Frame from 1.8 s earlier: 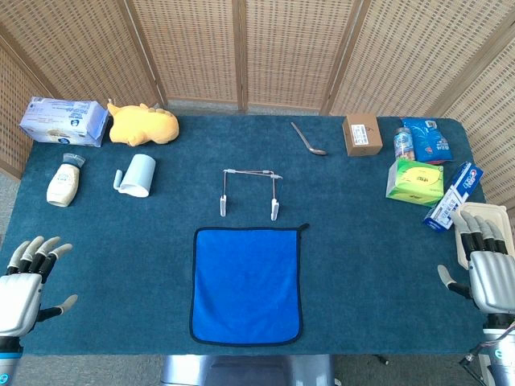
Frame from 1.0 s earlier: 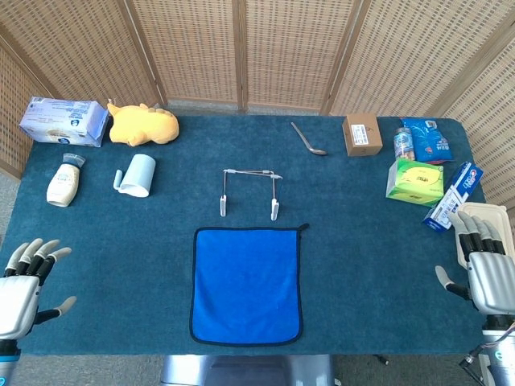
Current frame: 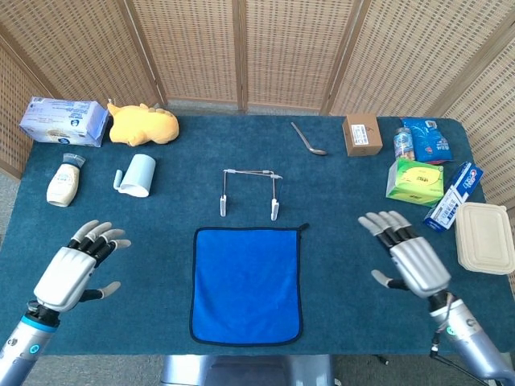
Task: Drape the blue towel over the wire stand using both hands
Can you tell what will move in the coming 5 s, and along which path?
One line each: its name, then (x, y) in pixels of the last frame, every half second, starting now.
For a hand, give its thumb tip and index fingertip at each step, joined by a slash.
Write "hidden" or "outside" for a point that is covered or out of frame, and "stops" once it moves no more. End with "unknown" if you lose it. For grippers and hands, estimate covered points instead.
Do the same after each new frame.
left robot hand: (119, 284)/(130, 243) (114, 287)/(122, 245) (110, 289)/(117, 247) (112, 289)/(118, 248) (111, 289)/(117, 248) (110, 289)/(115, 249) (108, 289)/(114, 249) (106, 289)/(111, 249) (105, 289)/(110, 249) (109, 286)/(120, 249) (135, 283)/(151, 252)
right robot hand: (373, 272)/(360, 219) (337, 278)/(315, 233) (306, 283)/(277, 245) (302, 282)/(271, 247) (298, 282)/(267, 249) (296, 281)/(265, 250) (290, 281)/(257, 251) (281, 278)/(251, 252) (278, 277)/(266, 268) (275, 279)/(267, 273) (275, 278)/(267, 273)

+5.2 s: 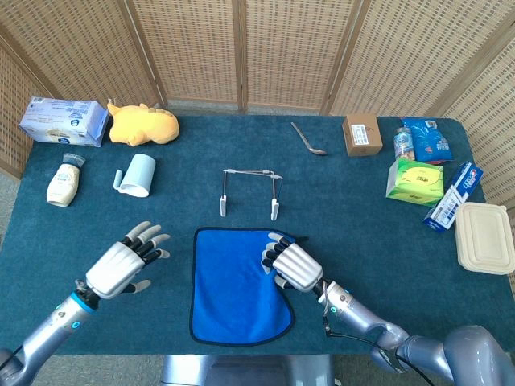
blue towel: (242, 286) (242, 286) (242, 286) (242, 285) (242, 285) (244, 283) (246, 281) (249, 278) (249, 275) (245, 271) (243, 256)
left robot hand: (150, 282)/(169, 255) (168, 288)/(191, 265) (177, 290)/(200, 267) (186, 289)/(209, 268) (191, 288)/(214, 267) (196, 287)/(218, 267) (204, 281)/(223, 266) (211, 275)/(228, 266) (208, 270)/(219, 265) (198, 263)/(208, 258) (189, 250)/(199, 244)
right robot hand: (275, 277)/(267, 273) (276, 276)/(268, 271) (277, 275)/(269, 270) (278, 273)/(270, 269) (281, 271)/(272, 267) (283, 270)/(275, 265) (286, 266)/(278, 262) (290, 264)/(281, 259) (290, 264)/(282, 259) (290, 261)/(281, 255) (291, 245)/(281, 238)

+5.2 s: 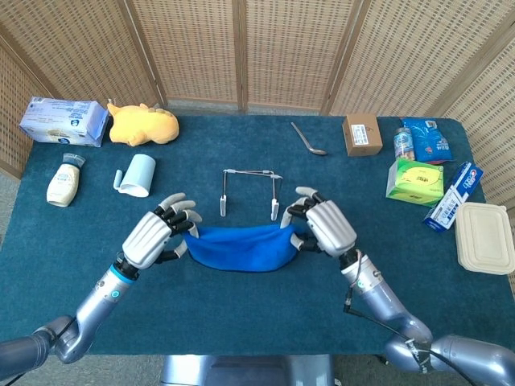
blue towel: (243, 248) (244, 219) (242, 197) (241, 177) (244, 165) (245, 165) (245, 171) (245, 174) (245, 177) (244, 179) (243, 182)
left robot hand: (187, 243)/(197, 236) (187, 212)/(199, 204) (190, 185)/(202, 177) (192, 161)/(204, 154) (196, 147)/(207, 140) (199, 145)/(210, 138) (200, 152)/(210, 146) (198, 156)/(209, 149) (198, 159)/(209, 152) (196, 161)/(207, 155) (196, 165)/(206, 157)
right robot hand: (292, 236)/(282, 228) (295, 207)/(284, 196) (290, 183)/(280, 173) (286, 162)/(275, 153) (285, 149)/(276, 141) (286, 150)/(278, 142) (286, 158)/(278, 150) (288, 162)/(280, 152) (289, 165)/(282, 157) (289, 168)/(282, 160) (292, 174)/(286, 165)

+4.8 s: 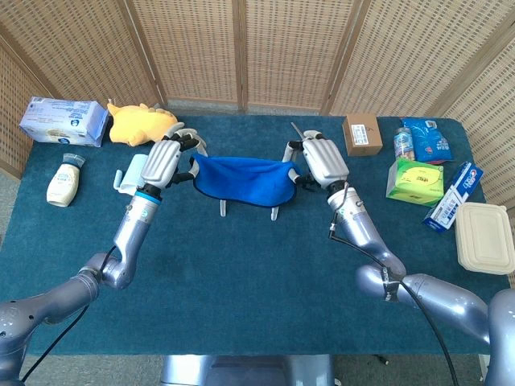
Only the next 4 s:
left robot hand: (196, 162)/(207, 157) (194, 168)/(204, 153) (188, 170)/(199, 128) (184, 170)/(194, 128) (179, 171)/(191, 127) (159, 185)/(160, 137) (104, 231)/(100, 185) (81, 267)/(79, 229) (76, 286)/(76, 253)
right robot hand: (291, 170)/(283, 162) (293, 177)/(288, 166) (295, 178)/(286, 153) (302, 177)/(290, 151) (312, 179)/(299, 152) (332, 182)/(321, 153) (362, 203)/(357, 173) (403, 225)/(402, 199) (428, 239)/(429, 212)

